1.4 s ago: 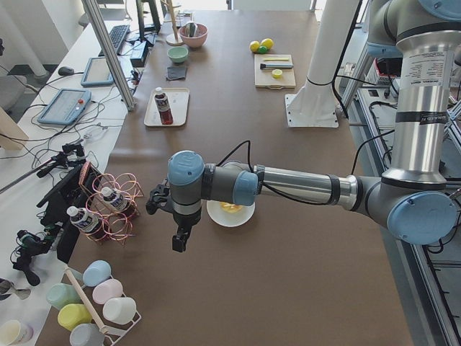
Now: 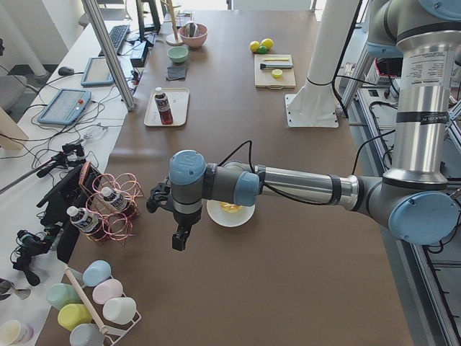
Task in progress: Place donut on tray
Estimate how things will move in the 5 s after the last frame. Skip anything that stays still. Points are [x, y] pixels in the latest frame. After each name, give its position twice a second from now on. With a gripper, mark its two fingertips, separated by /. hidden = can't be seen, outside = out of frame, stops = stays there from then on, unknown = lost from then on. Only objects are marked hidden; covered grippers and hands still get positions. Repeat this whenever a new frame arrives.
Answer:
robot's left gripper: [182, 247]/[193, 223] [181, 245]/[193, 221] [184, 241]/[194, 217] [183, 233]/[192, 209] [196, 221]/[203, 199] [206, 231]/[213, 210] [213, 229]/[219, 208] [216, 230]/[221, 210] [219, 233]/[225, 213] [221, 235]/[226, 217] [223, 230]/[226, 221]
robot's right gripper: [226, 4]/outside [225, 4]/outside [225, 3]/outside [225, 3]/outside [225, 3]/outside [225, 4]/outside [225, 13]/[224, 9] [222, 25]/[221, 21] [218, 30]/[217, 28] [216, 32]/[214, 30] [214, 33]/[213, 31]

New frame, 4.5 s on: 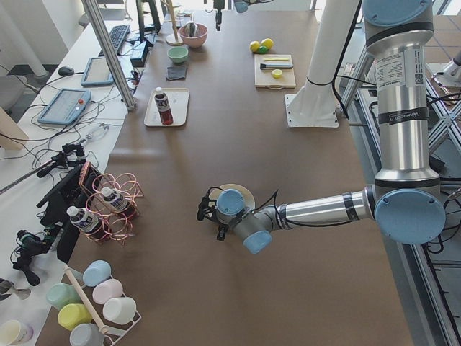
white plate: [231, 203] [232, 199] [233, 195] [229, 178] [218, 142] [217, 117] [216, 93] [219, 80] [223, 77] [226, 76] [227, 75]
golden donut: hidden hidden hidden [230, 175] [218, 140] hidden hidden hidden hidden [228, 74] [227, 73]
robot's left gripper: [221, 235]/[226, 217] [223, 231]/[226, 221] [226, 219]/[226, 218] [225, 195]/[225, 194] [213, 165]/[213, 165] [205, 137]/[205, 136] [210, 111]/[211, 110] [219, 92]/[219, 92] [226, 89]/[226, 89] stops
robot's right gripper: [216, 32]/[214, 30] [214, 33]/[213, 31] [214, 33]/[213, 32] [211, 32]/[210, 31] [205, 37]/[205, 37] [202, 54]/[204, 54] [209, 58]/[211, 59] [214, 56]/[217, 57] [217, 57]/[219, 58] [218, 60]/[221, 61] [219, 62]/[222, 62]

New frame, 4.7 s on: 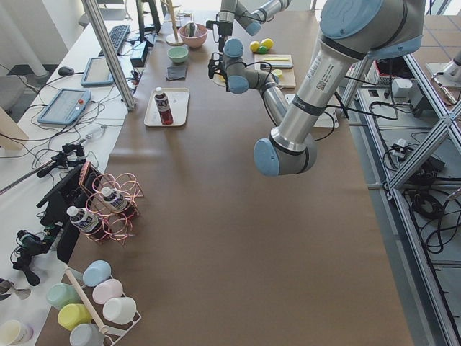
white plate: [228, 76] [227, 75] [226, 74] [226, 74] [225, 75] [225, 75] [223, 74] [219, 73] [218, 72] [214, 73] [203, 77]
golden donut: [228, 74] [227, 73] [226, 73] [226, 73] [225, 73] [225, 73] [223, 72] [220, 71] [218, 71] [214, 72] [203, 75]
robot's left gripper: [227, 89]/[227, 89] [226, 89]/[226, 88] [226, 87]/[226, 87] [225, 88]/[225, 87] [224, 88]/[224, 88] [224, 88]/[224, 88] [224, 88]/[224, 88] [226, 94]/[227, 82] [225, 95]/[226, 79] [222, 95]/[223, 79] [219, 98]/[220, 82]

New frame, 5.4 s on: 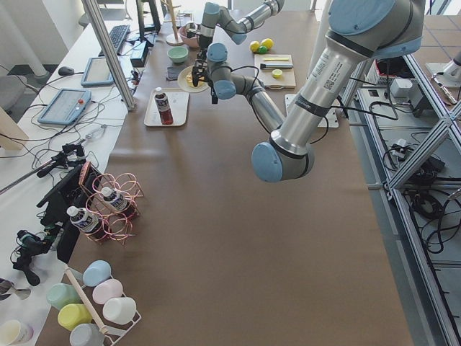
white plate: [194, 79] [181, 85] [171, 90] [168, 96] [165, 99] stops
golden donut: [194, 78] [181, 83] [172, 89] [168, 94] [166, 98] stops
robot's left gripper: [213, 103]/[213, 88] [202, 116]/[203, 100] [194, 124]/[196, 108] [192, 126]/[195, 110] [191, 126]/[194, 110] [191, 125]/[194, 109] [188, 134]/[192, 118] [180, 152]/[183, 135] [181, 168]/[185, 150] [178, 194]/[186, 176] [184, 215]/[193, 194]
robot's right gripper: [199, 69]/[199, 69] [181, 77]/[181, 76] [170, 82]/[170, 82] [168, 85]/[168, 85] [166, 84]/[169, 82] [172, 63]/[179, 59] [193, 47]/[198, 40] [215, 28]/[214, 19] [232, 16]/[229, 9] stops

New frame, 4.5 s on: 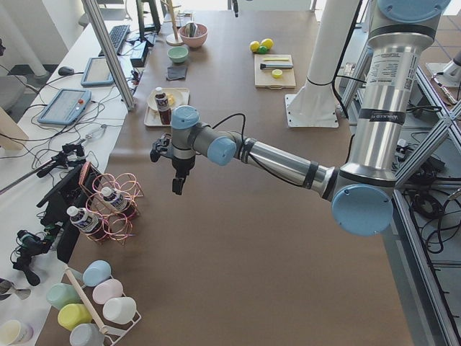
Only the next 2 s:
robot's left gripper: [178, 194]/[186, 176] [184, 214]/[192, 193] [197, 239]/[204, 215] [202, 246]/[208, 221] [202, 246]/[208, 221]
robot's right gripper: [235, 18]/[233, 12] [232, 18]/[230, 12] [230, 18]/[229, 12] [228, 17]/[227, 11] [225, 16]/[224, 10]

